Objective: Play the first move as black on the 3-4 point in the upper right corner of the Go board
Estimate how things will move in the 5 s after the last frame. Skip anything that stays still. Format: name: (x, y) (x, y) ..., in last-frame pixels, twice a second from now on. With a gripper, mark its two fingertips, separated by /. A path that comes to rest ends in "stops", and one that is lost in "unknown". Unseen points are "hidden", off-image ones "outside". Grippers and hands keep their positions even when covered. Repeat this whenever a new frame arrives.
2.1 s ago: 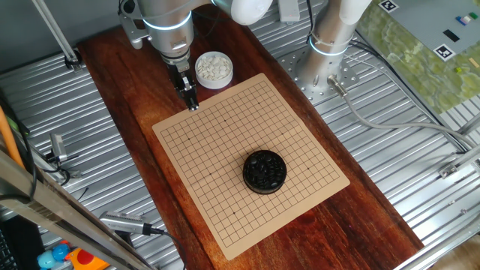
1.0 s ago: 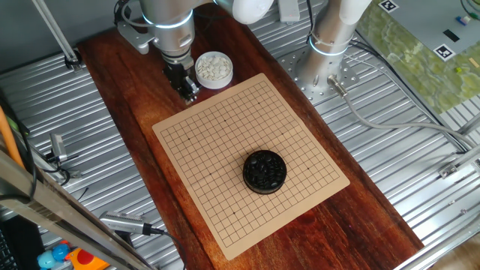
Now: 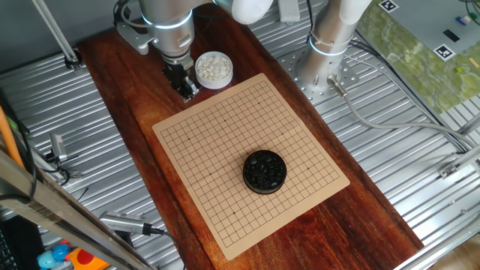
gripper: (186, 100)/(186, 100) (186, 100)/(186, 100) (182, 99)/(182, 99) (173, 100)/(173, 100) (169, 101)/(169, 101) (166, 106)/(166, 106) (164, 112)/(164, 112) (168, 119)/(168, 119) (171, 126)/(171, 126) (175, 130)/(175, 130) (177, 131)/(177, 131)

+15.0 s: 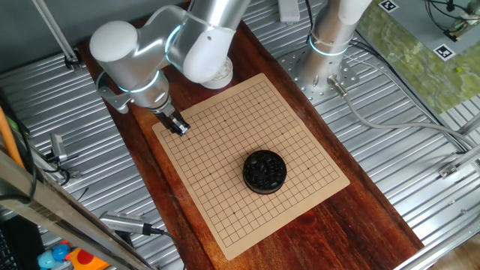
gripper: (182, 134)/(182, 134) (184, 140)/(184, 140) (193, 142)/(193, 142) (207, 142)/(207, 142) (218, 145)/(218, 145) (223, 148)/(223, 148) (224, 150)/(224, 150) (224, 153)/(224, 153) (224, 153)/(224, 153) (224, 151)/(224, 151) (217, 148)/(217, 148)

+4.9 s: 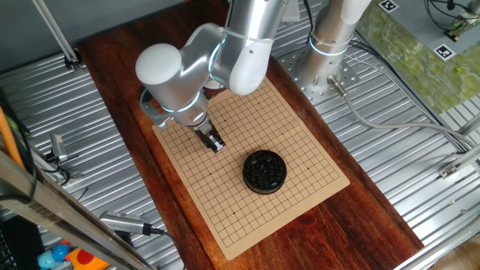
gripper: (218, 148)/(218, 148) (217, 146)/(217, 146) (217, 146)/(217, 146) (216, 146)/(216, 146) (217, 146)/(217, 146) (217, 146)/(217, 146) (216, 146)/(216, 146) (217, 146)/(217, 146) (219, 150)/(219, 150) (228, 152)/(228, 152) (239, 155)/(239, 155)

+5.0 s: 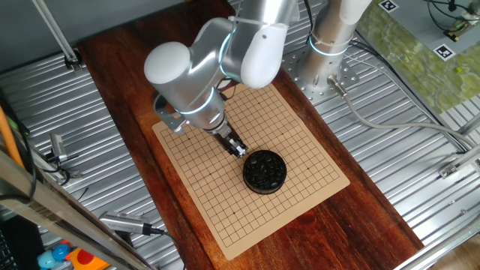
gripper: (239, 155)/(239, 155) (247, 157)/(247, 157) (251, 160)/(251, 160) (253, 162)/(253, 162) (256, 161)/(256, 161) (257, 165)/(254, 160) (258, 168)/(253, 159) (257, 164)/(255, 162) (257, 162)/(256, 162) stops

